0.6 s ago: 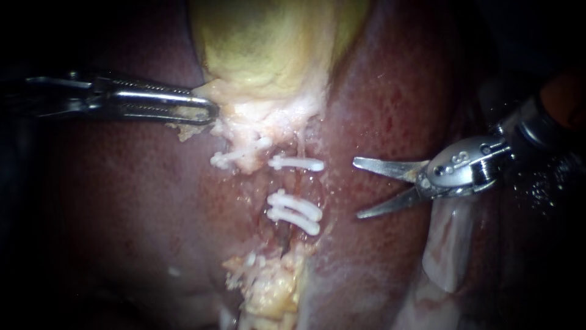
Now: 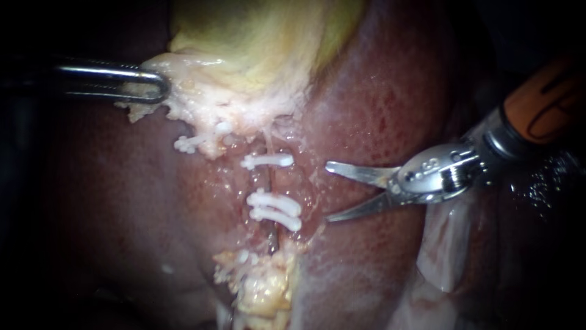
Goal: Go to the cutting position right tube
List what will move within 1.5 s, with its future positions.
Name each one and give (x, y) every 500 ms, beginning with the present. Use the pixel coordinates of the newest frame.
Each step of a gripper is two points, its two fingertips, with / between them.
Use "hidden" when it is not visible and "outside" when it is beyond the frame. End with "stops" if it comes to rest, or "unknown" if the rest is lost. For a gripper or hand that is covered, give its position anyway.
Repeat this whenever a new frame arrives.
right gripper: (326, 166)/(327, 219) (288, 170)/(275, 212) (264, 173)/(249, 210) (241, 176)/(226, 213)

